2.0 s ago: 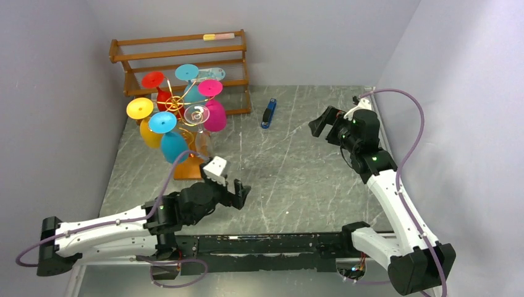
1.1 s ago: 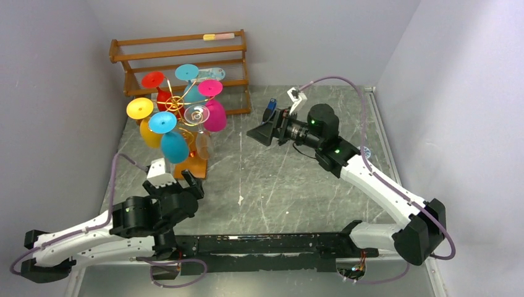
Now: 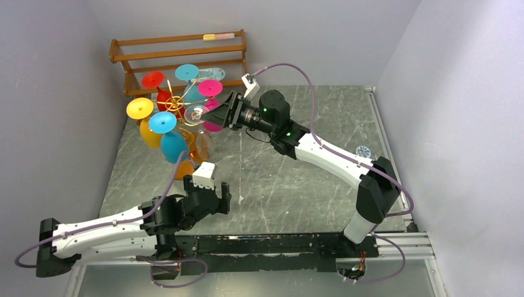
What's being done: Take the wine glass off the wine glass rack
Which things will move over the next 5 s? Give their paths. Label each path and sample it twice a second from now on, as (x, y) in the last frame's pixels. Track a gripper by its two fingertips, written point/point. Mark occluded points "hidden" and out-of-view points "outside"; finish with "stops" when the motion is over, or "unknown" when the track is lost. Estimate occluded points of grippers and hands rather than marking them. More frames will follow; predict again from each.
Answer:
clear wine glass: (201, 137) (200, 138) (198, 136) (198, 132) (198, 127) (200, 129) (200, 130) (199, 130) (200, 124) (208, 118) (227, 121)
robot's right gripper: (201, 117)/(209, 118) (201, 112)/(205, 113) (201, 111)/(202, 111) (200, 110)/(201, 111) (197, 106)/(197, 106) (197, 113)/(197, 113) (193, 114)/(194, 114) (193, 110)/(194, 110) (198, 104)/(198, 105) (211, 102)/(211, 103) (233, 113)/(233, 114)

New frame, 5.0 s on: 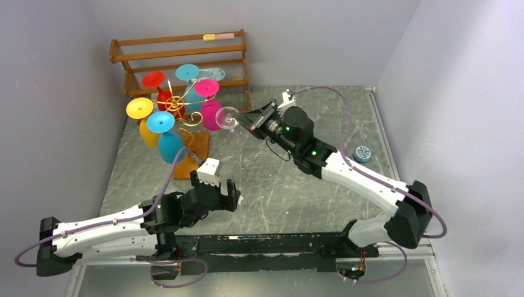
clear wine glass: (229, 121) (285, 131) (286, 142) (278, 157) (276, 160) (275, 162) (274, 163) (274, 163) (272, 164) (269, 168) (268, 171)
robot's left gripper: (217, 185)/(240, 192) (239, 192)/(260, 201) (261, 177)/(275, 185) (262, 173)/(274, 183) (267, 175)/(272, 179) (272, 175)/(274, 177) (271, 179)/(273, 181) (274, 180)/(274, 180) (274, 183)/(274, 184) (266, 189)/(267, 190) (261, 200)/(261, 200)
robot's right gripper: (235, 115)/(236, 115) (291, 129)/(291, 129) (293, 139)/(293, 139) (282, 158)/(282, 157) (279, 163)/(280, 162) (278, 167)/(279, 167) (278, 167)/(278, 166) (278, 168)/(278, 168) (277, 170)/(280, 161) (280, 143)/(293, 141) (274, 142)/(288, 139)

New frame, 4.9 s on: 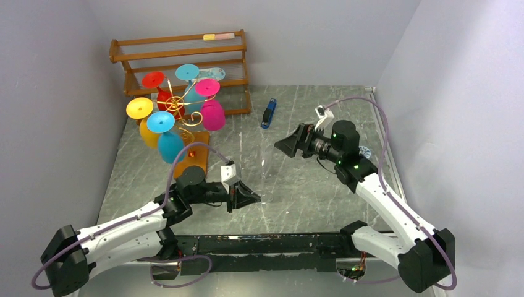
clear wine glass: (267, 171) (273, 172) (272, 172) (271, 173) (269, 174) (268, 176) (265, 179) (264, 182) stops
robot's left gripper: (260, 198)/(260, 199) (258, 207)/(257, 207) (252, 208)/(252, 209) (250, 209)/(249, 209) (246, 209)/(245, 209) (244, 207)/(244, 208) (242, 210)/(241, 211) (238, 209)/(238, 209) (235, 210)/(234, 211) (234, 211)/(234, 212) (235, 198)/(232, 213)
robot's right gripper: (276, 143)/(290, 142) (271, 143)/(283, 138) (271, 147)/(278, 142) (273, 153)/(277, 151) (273, 157)/(276, 156) (274, 158)/(275, 158) (272, 164)/(273, 163) (270, 168)/(272, 167) (272, 174)/(274, 173) stops

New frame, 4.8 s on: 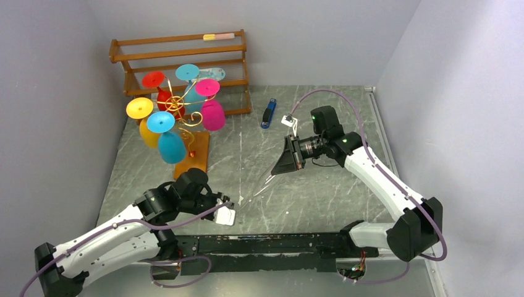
clear wine glass: (262, 185) (262, 184) (262, 182) (274, 168) (285, 153) (282, 137) (281, 132) stops
robot's left gripper: (234, 205)/(232, 212) (237, 189)/(234, 212) (238, 184)/(236, 211) (240, 181)/(238, 208) (241, 176)/(242, 205) (240, 168)/(248, 196) (234, 164)/(245, 191) (233, 164)/(245, 190) (233, 164)/(245, 190) (233, 164)/(245, 188) (229, 157)/(246, 176)
robot's right gripper: (271, 174)/(271, 173) (270, 172)/(270, 171) (270, 169)/(271, 169) (274, 162)/(274, 161) (286, 142)/(288, 142) (284, 131)/(286, 130) (275, 123)/(276, 123) (275, 122)/(276, 122) (272, 119)/(277, 118) (269, 118)/(277, 115) (265, 108)/(278, 105)

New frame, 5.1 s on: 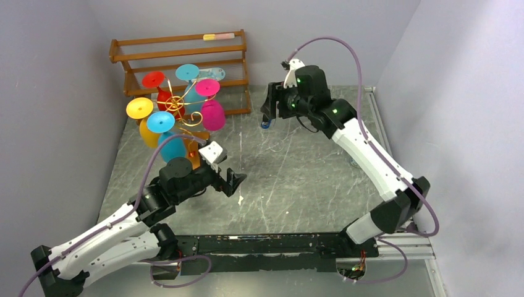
pink wine glass: (211, 107) (211, 107) (211, 107) (211, 107) (211, 107) (210, 101) (211, 99) (212, 96) (213, 97) (212, 97) (209, 97)
robot's left gripper: (228, 157)/(246, 175) (229, 174)/(246, 189) (233, 179)/(247, 198) stops
robot's right gripper: (262, 109)/(277, 105) (232, 86)/(242, 89) (215, 89)/(223, 93) (211, 88)/(216, 92) (213, 86)/(214, 87) (213, 85)/(213, 85) (217, 84)/(217, 84) (218, 81)/(218, 81) (218, 80)/(218, 80) (215, 84)/(215, 84) (209, 84)/(209, 84)

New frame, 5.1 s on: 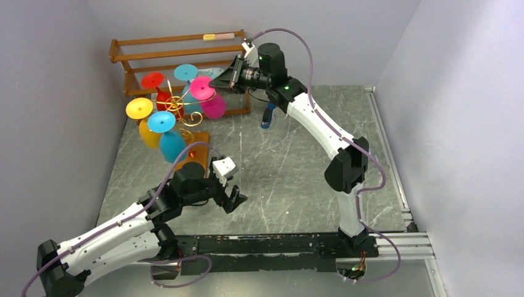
pink wine glass: (209, 98) (216, 97) (213, 98) (209, 99) (207, 98) (214, 93) (220, 88) (230, 79) (246, 83) (274, 108) (267, 137)
robot's left gripper: (234, 178)/(247, 197) (234, 179)/(247, 198) (235, 179)/(248, 199) (235, 180)/(248, 200) (235, 180)/(248, 200) (235, 180)/(248, 200) (236, 180)/(249, 199) (234, 176)/(247, 195) (230, 170)/(244, 189) (233, 170)/(247, 187) (238, 171)/(250, 185)
robot's right gripper: (209, 85)/(209, 85) (217, 82)/(217, 82) (217, 85)/(217, 85) (209, 86)/(209, 86) (205, 82)/(205, 82) (207, 75)/(207, 75) (218, 72)/(218, 72) (233, 63)/(233, 63) (250, 74)/(250, 74) (281, 110)/(281, 110) (279, 139)/(279, 139)

